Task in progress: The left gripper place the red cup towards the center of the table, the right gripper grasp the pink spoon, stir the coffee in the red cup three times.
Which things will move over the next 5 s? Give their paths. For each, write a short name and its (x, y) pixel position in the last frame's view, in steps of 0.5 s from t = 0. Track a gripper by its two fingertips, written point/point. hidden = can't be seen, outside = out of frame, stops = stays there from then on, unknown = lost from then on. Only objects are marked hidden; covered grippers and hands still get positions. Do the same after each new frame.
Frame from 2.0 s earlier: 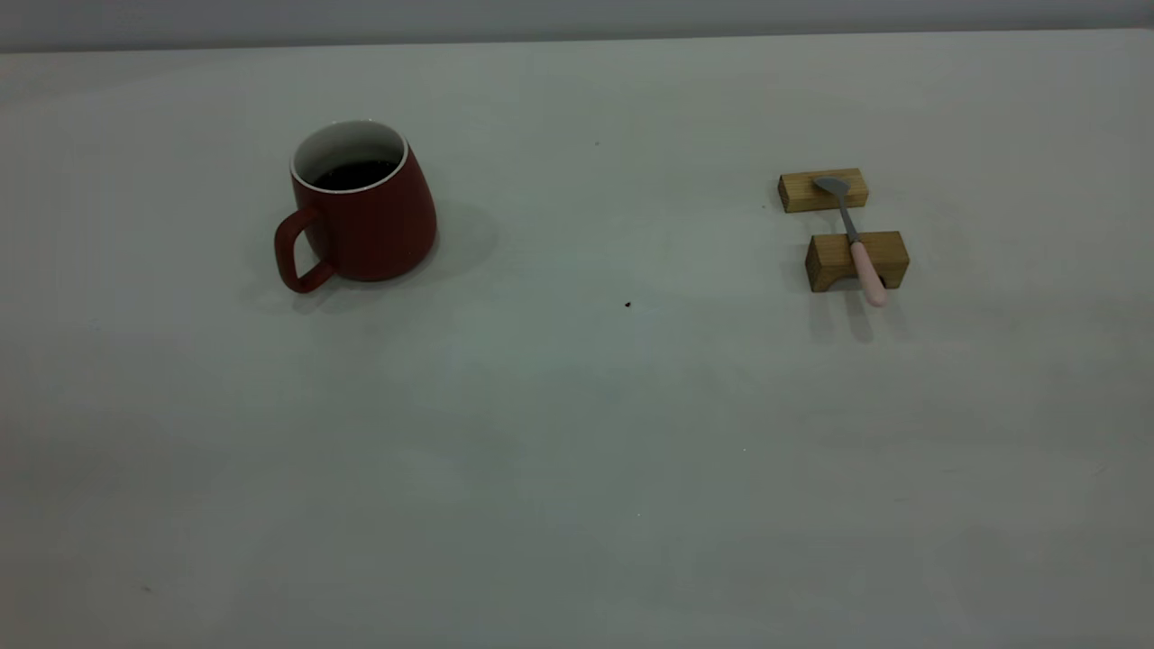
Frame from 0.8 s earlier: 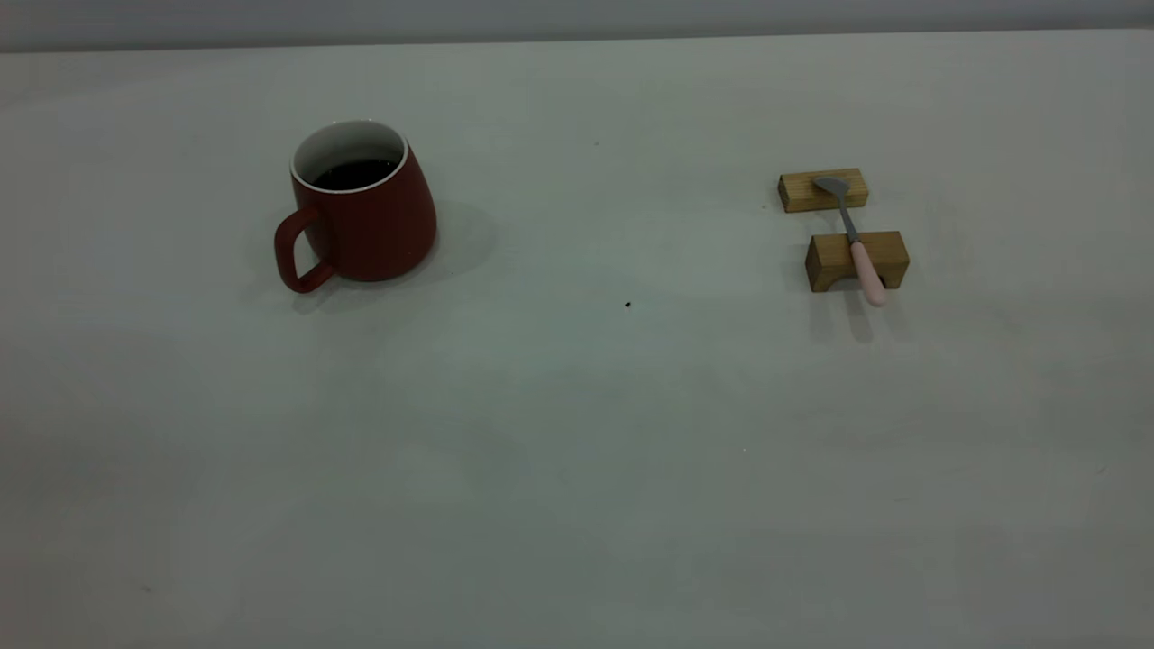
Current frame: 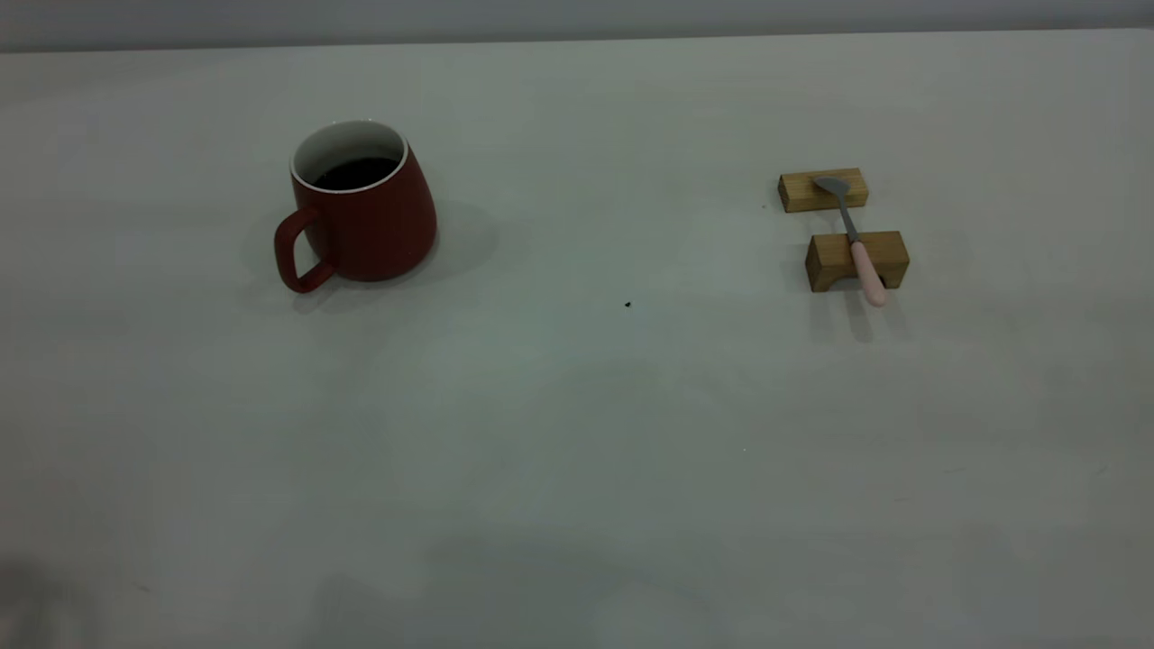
red cup: (359, 204) (359, 204) (359, 204) (362, 204) (460, 202) (560, 200) (572, 200) stops
robot's left gripper: outside outside (123, 76)/(166, 123) (291, 143)/(285, 198) (397, 151)/(390, 208) (507, 136)/(509, 195) outside outside outside outside outside

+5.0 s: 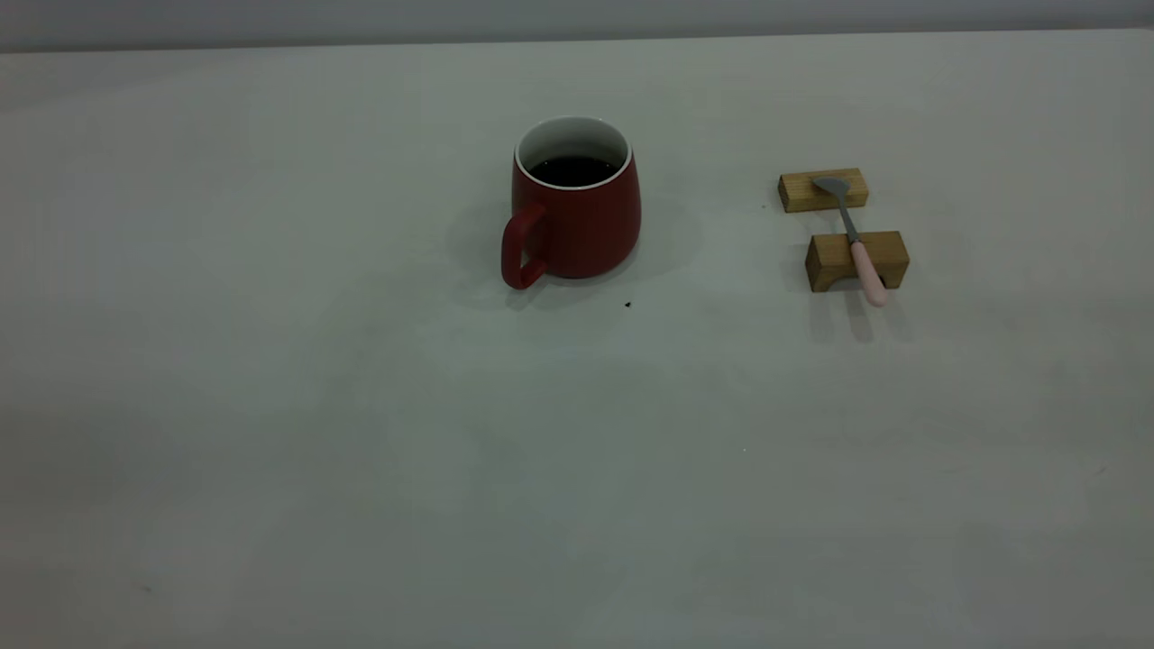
pink-handled spoon: (853, 242) (853, 242) (853, 242) (853, 242) (853, 242) (853, 242) (853, 242) (853, 242) (853, 242) (858, 242) (875, 190)
robot's right gripper: outside outside outside (889, 120)/(959, 140) (860, 223)/(932, 234) (852, 227)/(921, 235) (839, 251)/(907, 258) (842, 256)/(909, 256) (838, 281)/(906, 284) (847, 301)/(896, 303) (863, 251)/(879, 253)

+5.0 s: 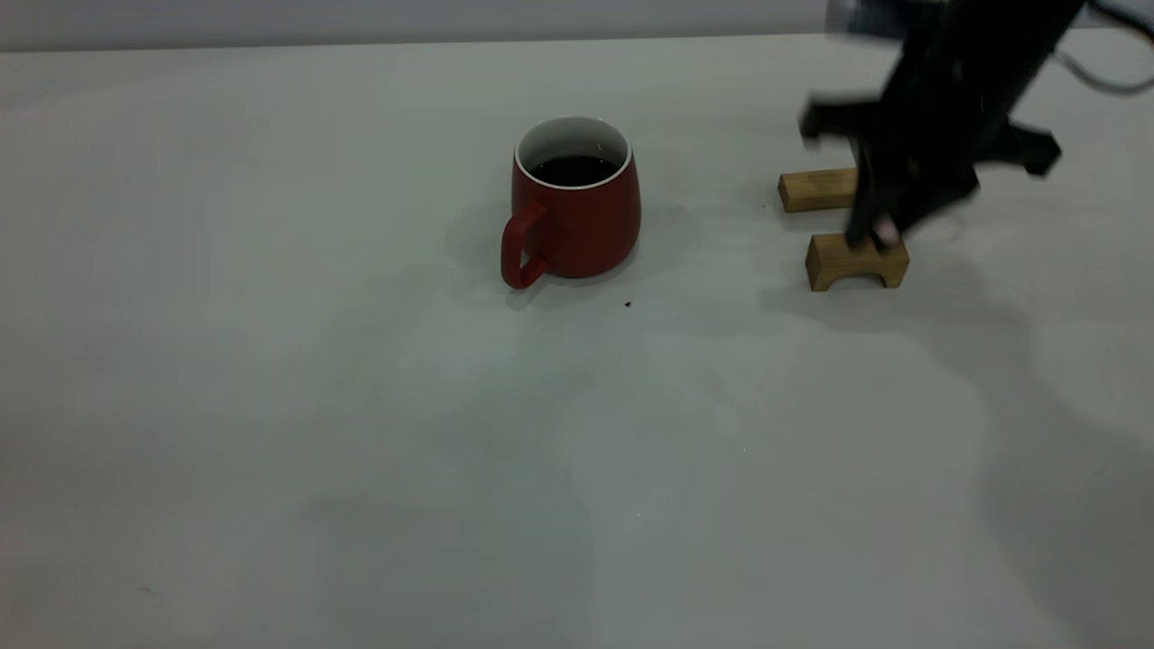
pink-handled spoon: (876, 186) (609, 75) (561, 50) (569, 85) (567, 116) (557, 118) (546, 120) (546, 124) (557, 130) (567, 135) (566, 164)
robot's right gripper: (854, 234)/(871, 236) (541, 99)/(553, 119) outside/(500, 3) (491, 2)/(491, 19) (523, 105)/(521, 119) (516, 87)/(515, 101) (495, 100)/(494, 115) (544, 91)/(543, 105) (467, 107)/(467, 122) (516, 81)/(515, 96) (515, 61)/(518, 124)

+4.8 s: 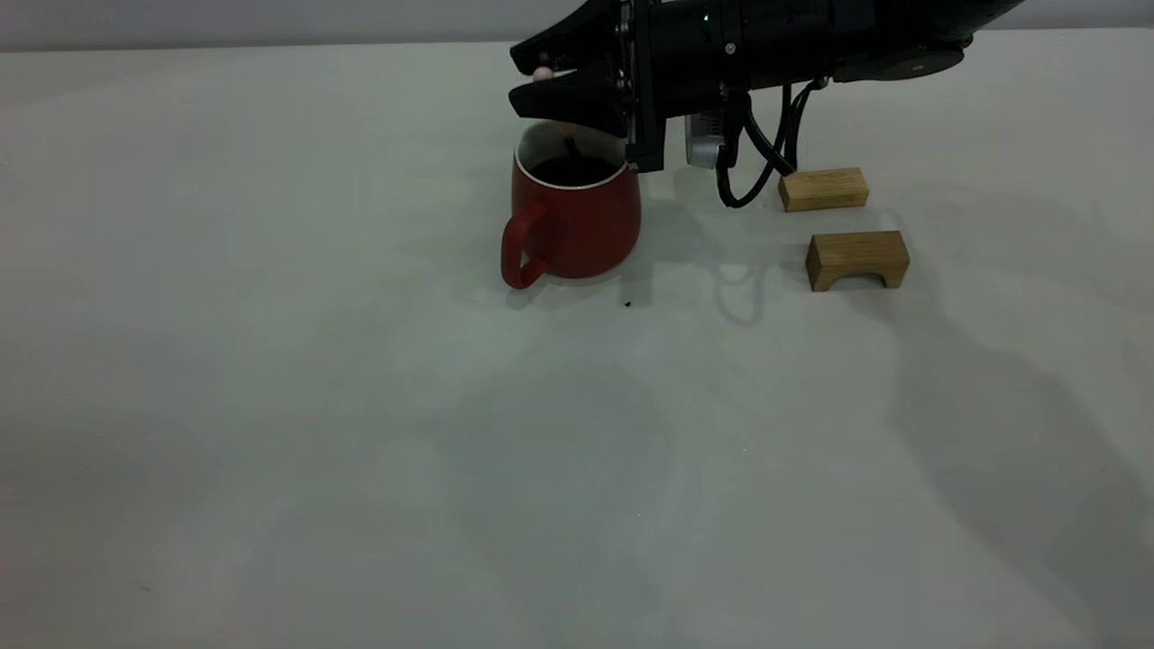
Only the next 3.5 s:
pink-handled spoon: (570, 142) (561, 188) stops
robot's right gripper: (521, 58)/(519, 102) (510, 63)/(522, 129) outside/(576, 28) outside outside outside outside outside

